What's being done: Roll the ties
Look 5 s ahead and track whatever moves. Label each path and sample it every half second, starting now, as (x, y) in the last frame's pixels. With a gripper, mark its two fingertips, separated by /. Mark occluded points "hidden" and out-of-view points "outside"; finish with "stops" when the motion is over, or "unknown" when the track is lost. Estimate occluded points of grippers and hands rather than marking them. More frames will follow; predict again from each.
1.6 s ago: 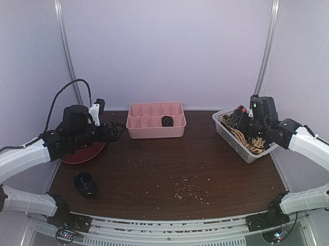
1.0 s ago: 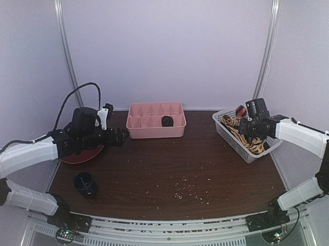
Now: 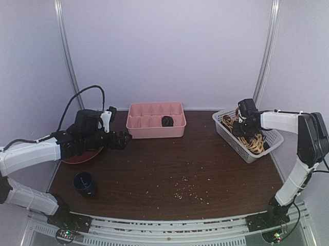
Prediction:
yellow patterned tie: (246, 137) (234, 129) (222, 120) (213, 122) (210, 140) (206, 158) (205, 165) (201, 166) (187, 168) (179, 171) (179, 171)
left gripper: (132, 137)/(132, 135) (129, 134)/(129, 132) (127, 130)/(127, 128) (131, 132)/(131, 129) (143, 142)/(143, 140) (156, 153)/(156, 150) (162, 160)/(164, 154) (156, 155)/(156, 152) (133, 147)/(133, 143) (120, 150)/(119, 146) (118, 150)/(117, 146)
right gripper: (233, 134)/(234, 131) (229, 114)/(230, 111) (225, 93)/(225, 91) (220, 89)/(220, 87) (214, 113)/(214, 111) (208, 137)/(208, 135) (206, 148)/(207, 146) (204, 152)/(205, 150) (207, 163)/(209, 161) (218, 167)/(224, 166) (218, 167)/(223, 167)

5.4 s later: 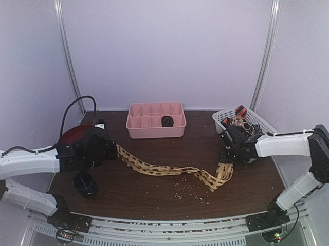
yellow patterned tie: (180, 170) (185, 173) (190, 175) (194, 178) stops
white plastic basket: (247, 135) (247, 135) (247, 135) (247, 135) (247, 135) (247, 134) (247, 134) (242, 132) (241, 131) (242, 128) (243, 127)
left gripper: (118, 150)/(117, 146) (114, 148)/(113, 145) (122, 156)/(123, 150) (130, 164)/(133, 156) (136, 173)/(140, 166) (132, 171)/(136, 164) (122, 172)/(127, 166) (119, 177)/(125, 172) (118, 179)/(124, 174) stops
right gripper: (222, 163)/(226, 163) (249, 159)/(249, 156) (255, 160)/(253, 154) (256, 163)/(253, 155) (246, 169)/(244, 162) (256, 173)/(252, 165) (259, 167)/(255, 160) (232, 166)/(230, 161) (222, 164)/(219, 161) (235, 160)/(232, 154) (209, 162)/(205, 157)

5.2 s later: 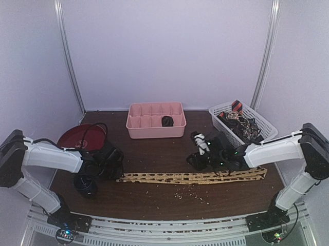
left gripper: (118, 179)/(124, 175) (116, 178)/(121, 175) (116, 178)/(119, 175) (117, 175)/(119, 173) (120, 171)/(123, 167) (119, 172)/(124, 167) (117, 174)/(121, 170) (116, 174)/(120, 170) (115, 173)/(118, 169) (114, 173)/(117, 170) (114, 175)/(116, 172)
right gripper: (190, 165)/(186, 159) (175, 177)/(170, 171) (165, 184)/(161, 178) (162, 186)/(158, 180) (165, 184)/(160, 179) (165, 184)/(161, 179) (165, 184)/(161, 179) (161, 183)/(155, 177) (155, 181)/(146, 173) (146, 179)/(137, 172) (132, 178)/(129, 174)

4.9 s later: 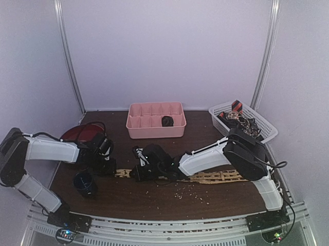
left gripper: (114, 175)/(116, 172) (116, 174)/(118, 171) (116, 173)/(118, 170) (121, 170)/(123, 167) (127, 166)/(128, 164) (120, 167)/(122, 164) (116, 169)/(118, 164) (122, 169)/(125, 163) (126, 169)/(129, 165) (129, 171)/(132, 167) (131, 172)/(134, 168)
right gripper: (132, 178)/(129, 174) (133, 178)/(130, 175) (132, 178)/(130, 174) (132, 177)/(130, 173) (132, 176)/(130, 172) (132, 175)/(130, 171) (132, 175)/(130, 171) (132, 175)/(130, 171) (135, 173)/(133, 169) (135, 169)/(134, 166) (137, 170)/(135, 166)

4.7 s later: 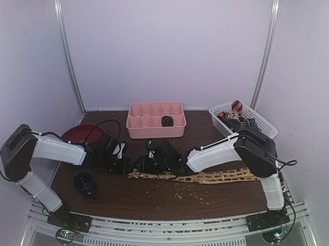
right gripper: (135, 168)/(133, 165) (139, 171)/(137, 167) (139, 173)/(137, 169) (140, 174)/(138, 171) (141, 175)/(139, 171) stops

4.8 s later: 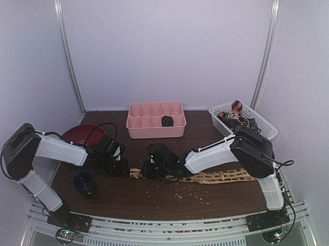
left gripper: (127, 175)/(130, 170) (130, 175)/(133, 170) (134, 175)/(137, 170) (137, 174)/(140, 169) (138, 173)/(141, 169) (136, 174)/(139, 168) (135, 173)/(137, 168) (136, 173)/(138, 168) (137, 172)/(139, 168) (138, 172)/(141, 167) (140, 172)/(142, 167)
right gripper: (142, 175)/(140, 171) (143, 175)/(141, 171) (144, 175)/(143, 171) (147, 175)/(146, 171) (149, 176)/(147, 172) (146, 175)/(144, 171) (145, 175)/(143, 171) (145, 175)/(143, 171) (146, 175)/(144, 171) (147, 175)/(145, 171) (150, 174)/(148, 170)

